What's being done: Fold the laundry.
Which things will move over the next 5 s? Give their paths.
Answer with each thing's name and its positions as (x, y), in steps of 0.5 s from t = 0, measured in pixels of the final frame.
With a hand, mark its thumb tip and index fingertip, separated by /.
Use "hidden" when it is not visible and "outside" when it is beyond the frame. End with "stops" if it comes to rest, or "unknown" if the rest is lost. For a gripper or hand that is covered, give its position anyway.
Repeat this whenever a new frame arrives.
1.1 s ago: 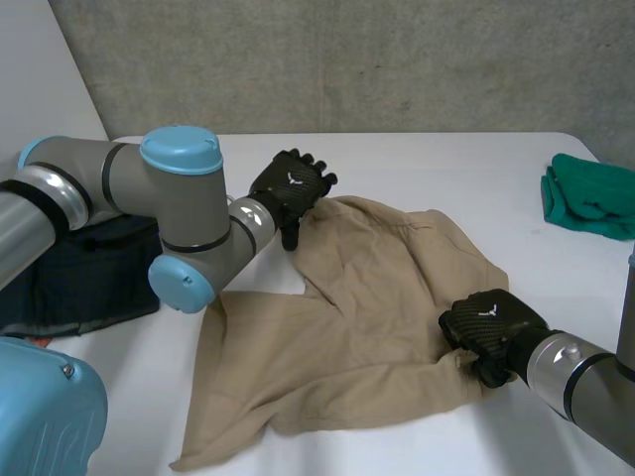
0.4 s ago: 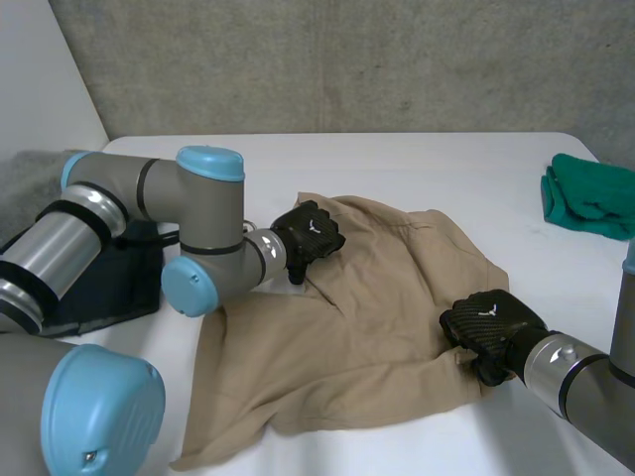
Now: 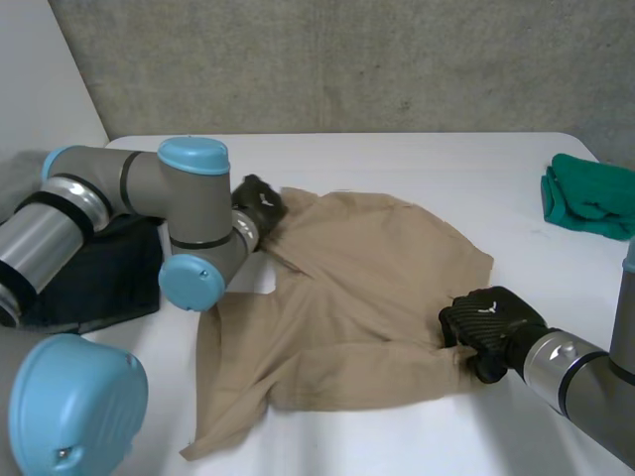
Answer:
tan shorts: (337, 310) (321, 311) (321, 301) (324, 301) (327, 301) (326, 292) (324, 289) (340, 239) (334, 215) (332, 35) (337, 206)
left black-gloved robot hand: (263, 242)/(283, 215) (203, 263)/(234, 195) (205, 407)/(243, 313) (219, 407)/(250, 335) (233, 407)/(258, 357) (222, 341)/(239, 308) (225, 329)/(240, 300) (193, 243)/(208, 213) (186, 146)/(199, 125) outside (226, 272)/(239, 250)
right black-gloved robot hand: (472, 367)/(449, 344) (438, 334)/(415, 314) (436, 279)/(423, 257) (438, 272)/(426, 250) (441, 265)/(430, 242) (441, 281)/(411, 209) (447, 328)/(411, 272) (493, 189)/(476, 160) (469, 142)/(457, 120) outside (423, 245)/(409, 223)

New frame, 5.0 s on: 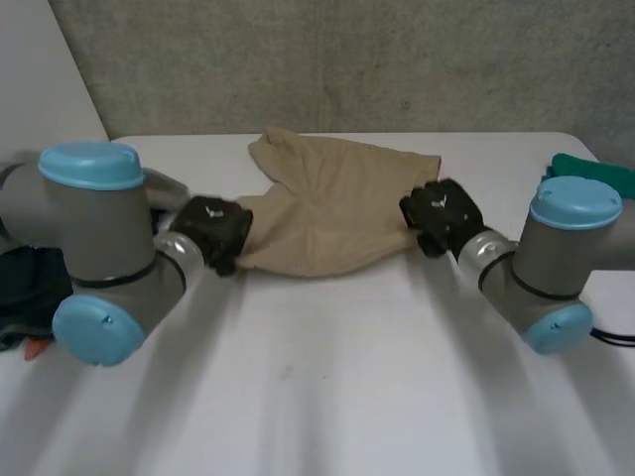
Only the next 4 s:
tan shorts: (337, 206) (352, 335) (347, 330) (341, 325) (335, 325) (329, 325) (326, 316) (322, 308) (319, 302)
left black-gloved robot hand: (226, 272)/(239, 250) (188, 474)/(260, 413) (212, 373)/(261, 330) (237, 273)/(262, 248) (245, 261)/(268, 236) (248, 272)/(275, 242) (233, 336)/(265, 286) (218, 400)/(255, 330) (208, 438)/(249, 357)
right black-gloved robot hand: (423, 245)/(409, 223) (494, 425)/(451, 398) (483, 403)/(449, 380) (472, 380)/(447, 362) (469, 374)/(446, 357) (469, 371)/(446, 355) (460, 341)/(440, 324) (451, 311)/(434, 294) (446, 294)/(430, 276)

